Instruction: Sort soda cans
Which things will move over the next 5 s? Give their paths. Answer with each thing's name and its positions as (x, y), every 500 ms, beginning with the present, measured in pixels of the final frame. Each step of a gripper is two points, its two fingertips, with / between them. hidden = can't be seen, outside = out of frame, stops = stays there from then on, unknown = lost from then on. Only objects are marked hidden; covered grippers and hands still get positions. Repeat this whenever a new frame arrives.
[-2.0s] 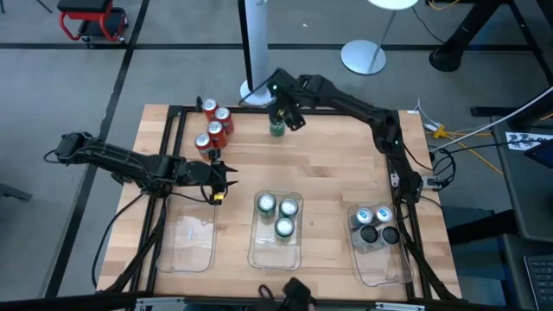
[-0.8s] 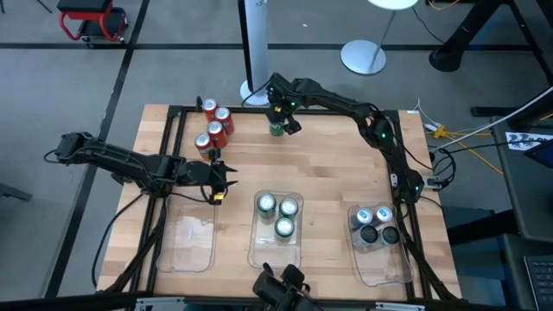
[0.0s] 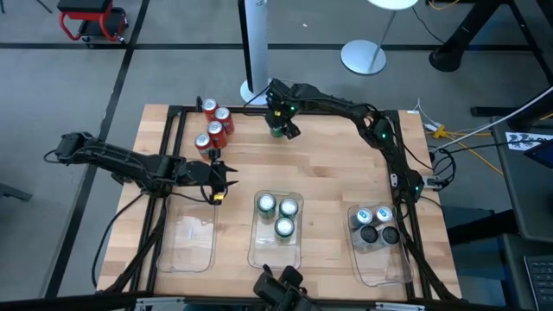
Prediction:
green soda can: (276, 126) (275, 124) (270, 130) (266, 144) (263, 168) (261, 200) (261, 216) (261, 221) (262, 226) stops
robot's right gripper: (279, 131)/(272, 116) (277, 129)/(269, 116) (274, 134)/(264, 121) (271, 147)/(260, 133) (270, 172)/(256, 158) (272, 209)/(256, 197) (272, 227)/(255, 215) (269, 234)/(253, 223) (270, 234)/(254, 224) (269, 235)/(253, 225) (267, 232)/(253, 220)

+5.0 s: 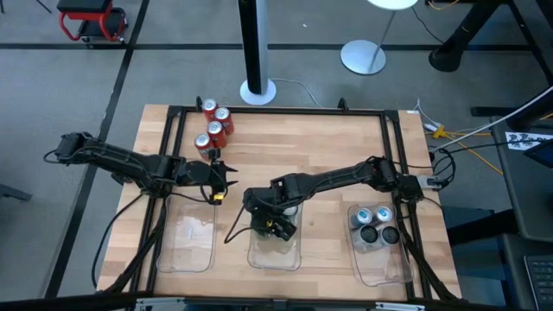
robot's left gripper: (238, 172)/(238, 181) (238, 172)/(238, 181) (238, 172)/(238, 181) (238, 172)/(238, 181) (238, 172)/(238, 181) (238, 172)/(238, 181) (237, 171)/(238, 180) (234, 151)/(236, 159) (224, 122)/(229, 130) (209, 116)/(212, 120) (196, 123)/(207, 134)
robot's right gripper: (267, 232)/(253, 220) (262, 227)/(253, 211) (259, 226)/(251, 209) (262, 226)/(254, 210) (261, 228)/(250, 209) (260, 223)/(245, 202) (285, 186)/(269, 167) (310, 146)/(297, 127) (323, 130)/(322, 111) (298, 133)/(302, 115) (297, 129)/(304, 111)

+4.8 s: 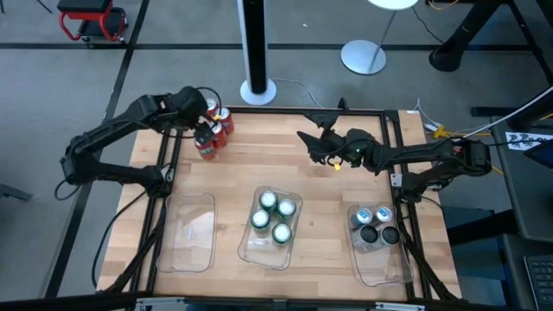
robot's left gripper: (197, 115)/(207, 125) (193, 126)/(205, 137) (195, 133)/(206, 145) (198, 138)/(209, 148) (199, 136)/(209, 147) (199, 136)/(210, 146) (198, 135)/(212, 149) (201, 136)/(215, 149) (200, 139)/(212, 150) (198, 140)/(208, 150) (193, 134)/(204, 145)

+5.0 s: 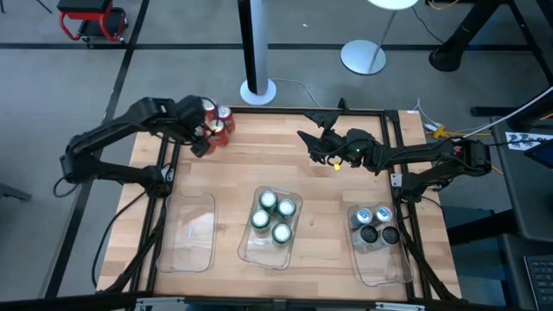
red soda can: (204, 142) (204, 162) (198, 191) (190, 201) (183, 210) hidden hidden hidden (182, 208) stops
robot's left gripper: (193, 134)/(204, 145) (193, 151)/(202, 164) (186, 178)/(194, 191) (175, 193)/(185, 206) (173, 200)/(183, 213) (175, 204)/(185, 217) (173, 205)/(183, 219) (171, 205)/(181, 221) (170, 195)/(182, 210) (188, 188)/(199, 204) (199, 169)/(211, 183)

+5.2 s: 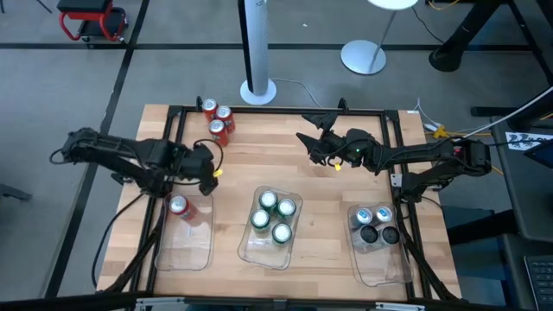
robot's left gripper: (202, 164)/(214, 178) (222, 159)/(230, 175) (224, 150)/(234, 165) (228, 128)/(240, 142) (215, 115)/(230, 130) (211, 113)/(227, 126) (210, 119)/(226, 130) (210, 120)/(226, 130) (211, 123)/(227, 133) (213, 125)/(225, 133) (211, 128)/(223, 138)

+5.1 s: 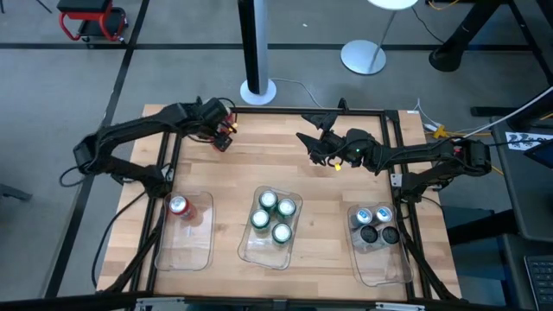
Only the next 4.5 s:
red soda can: (217, 137) (218, 150) (210, 183) (202, 216) (191, 227) (180, 238) (177, 242) stops
robot's left gripper: (212, 127)/(224, 138) (211, 136)/(221, 150) (209, 171)/(217, 185) (199, 197)/(206, 211) (181, 215)/(191, 229) (178, 225)/(187, 241) (173, 229)/(181, 246) (176, 231)/(183, 248) (175, 229)/(183, 248) (175, 230)/(181, 252)

